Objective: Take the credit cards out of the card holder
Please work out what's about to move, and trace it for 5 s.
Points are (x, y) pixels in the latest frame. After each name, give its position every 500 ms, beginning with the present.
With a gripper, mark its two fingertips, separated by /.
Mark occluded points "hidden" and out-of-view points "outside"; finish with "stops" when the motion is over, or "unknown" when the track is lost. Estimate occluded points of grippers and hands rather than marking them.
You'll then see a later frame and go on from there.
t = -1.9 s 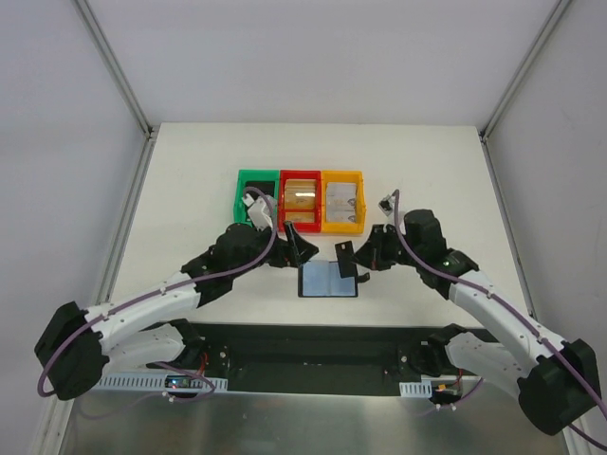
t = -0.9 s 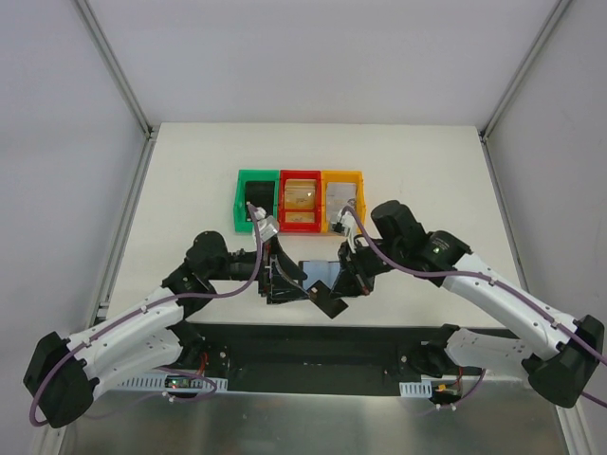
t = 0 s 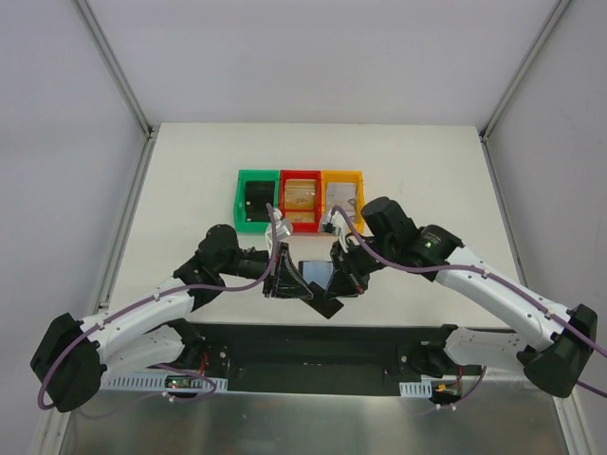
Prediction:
black credit card: (323, 300) (320, 296) (313, 276) (311, 260) (313, 255) (311, 253) (310, 249) (310, 248) (310, 246) (316, 255) (317, 277)
robot's left gripper: (314, 293)/(313, 294) (314, 291)/(314, 292) (302, 273)/(302, 274) (301, 254)/(301, 254) (301, 250)/(301, 250) (300, 248)/(300, 248) (298, 245)/(298, 246) (299, 244)/(299, 245) (299, 242)/(299, 247) (278, 204)/(285, 218) (285, 232)/(287, 243)
robot's right gripper: (325, 296)/(325, 296) (324, 299)/(327, 289) (347, 261)/(357, 250) (342, 257)/(353, 247) (335, 250)/(339, 240) (333, 254)/(338, 243) (331, 259)/(334, 249) (323, 256)/(325, 249) (319, 253)/(319, 253) (327, 262)/(327, 262) (333, 279)/(333, 279)

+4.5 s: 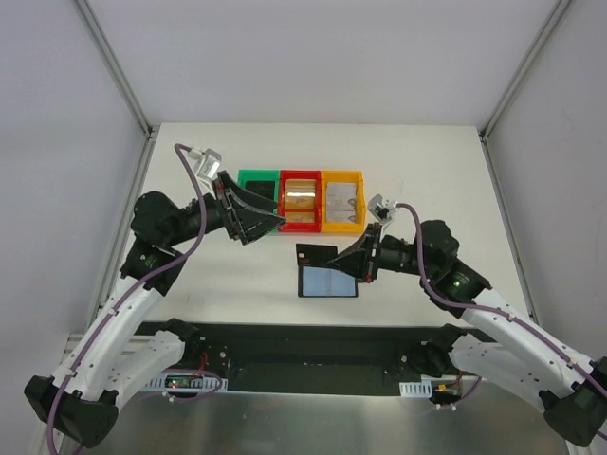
black credit card: (317, 256) (317, 279) (316, 284) (313, 284) (311, 288) (309, 291) (309, 289) (308, 288) (308, 288) (307, 288) (306, 281)
robot's left gripper: (278, 202)/(285, 216) (286, 232)/(288, 242) (298, 256)/(295, 264) (307, 272)/(305, 278) (308, 270)/(303, 282) (305, 263)/(303, 271) (307, 273)/(305, 279) (307, 279)/(305, 282) (307, 281)/(306, 283) (307, 282)/(307, 282) (305, 276)/(304, 276)
robot's right gripper: (327, 263)/(327, 263) (332, 280)/(332, 280) (328, 280)/(328, 280) (324, 277)/(324, 277) (323, 278)/(323, 278) (322, 286)/(322, 286) (321, 284)/(321, 284) (320, 283)/(320, 283) (320, 283)/(320, 283) (319, 284)/(319, 284) (320, 280)/(328, 261)

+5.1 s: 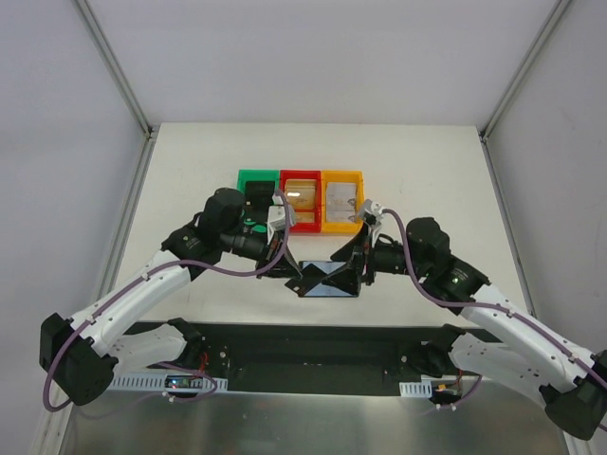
black credit card: (306, 280) (295, 256) (281, 237) (268, 216) (260, 204) stops
robot's left gripper: (304, 274)/(304, 275) (292, 252)/(292, 252) (270, 235)/(270, 235) (264, 198)/(264, 198) (253, 189)/(253, 189) (252, 191)/(252, 192) (257, 194)/(257, 195) (261, 198)/(261, 198) (262, 200)/(262, 200) stops
robot's right gripper: (322, 278)/(331, 257) (338, 265)/(352, 245) (341, 266)/(357, 248) (342, 275)/(356, 257) (344, 278)/(358, 260) (343, 280)/(356, 264) stops

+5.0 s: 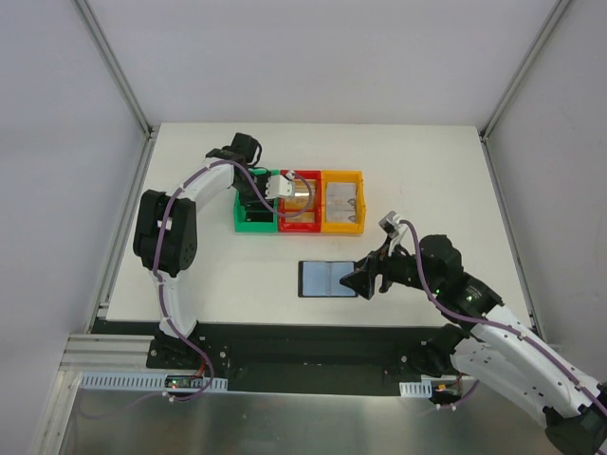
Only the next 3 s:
robot's left gripper: (263, 202)/(263, 203) (263, 201)/(263, 202) (262, 198)/(262, 201) (262, 184)/(262, 189) (260, 149)/(276, 180) (173, 219)/(207, 207) (191, 246)/(222, 232)
robot's right gripper: (341, 279)/(355, 265) (341, 280)/(355, 266) (341, 280)/(355, 266) (341, 280)/(355, 266) (345, 277)/(361, 262) (366, 255)/(391, 245) (380, 240)/(411, 232)

